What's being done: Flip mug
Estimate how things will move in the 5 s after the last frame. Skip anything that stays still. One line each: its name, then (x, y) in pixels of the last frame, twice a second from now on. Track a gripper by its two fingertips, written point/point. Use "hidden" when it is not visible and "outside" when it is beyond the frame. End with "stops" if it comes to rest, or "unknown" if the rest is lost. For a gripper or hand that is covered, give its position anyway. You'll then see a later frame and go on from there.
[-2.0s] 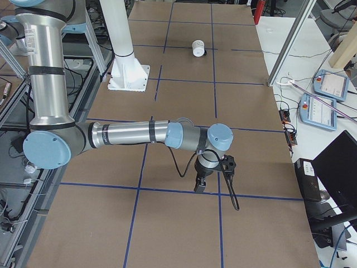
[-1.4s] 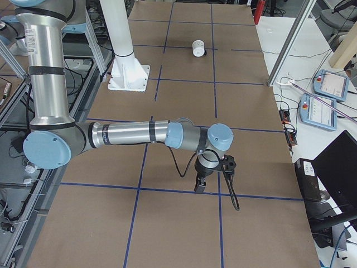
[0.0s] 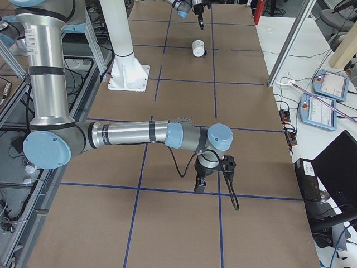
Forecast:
white mug with black handle: (199, 49) (199, 49) (199, 49) (199, 49) (199, 49) (199, 49) (199, 49) (198, 50) (199, 51) (203, 52) (204, 55)
robot's left gripper: (200, 32)/(200, 30) (197, 37)/(199, 33) (196, 43)/(199, 36) (196, 45)/(199, 38) (197, 47)/(199, 41) (198, 48)/(200, 43) (199, 47)/(200, 47) (198, 48)/(198, 47) (199, 50)/(200, 49) (203, 52)/(204, 52) (203, 58)/(203, 58)

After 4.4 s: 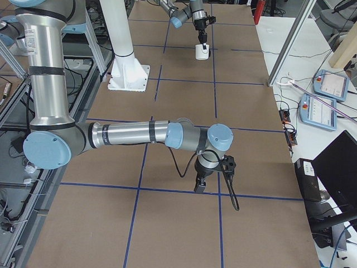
white mug with black handle: (202, 52) (203, 54) (201, 60) (197, 66) (195, 71) (194, 73) stops
robot's left gripper: (203, 51)/(203, 51) (203, 56)/(204, 56) (198, 67)/(198, 67) (196, 72)/(196, 72) (193, 75)/(193, 76) (192, 75)/(192, 78) (191, 68)/(191, 76) (198, 57)/(195, 64) (210, 41)/(206, 48) (218, 25)/(213, 31) (219, 8)/(215, 14)

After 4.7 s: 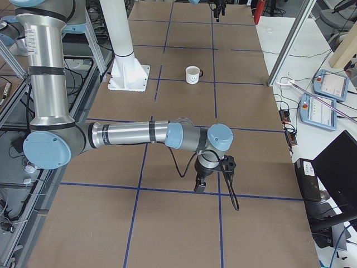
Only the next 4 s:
robot's left gripper: (221, 17)/(216, 23) (214, 2)/(211, 8) (200, 0)/(198, 5) outside/(194, 3) outside/(195, 1) stops

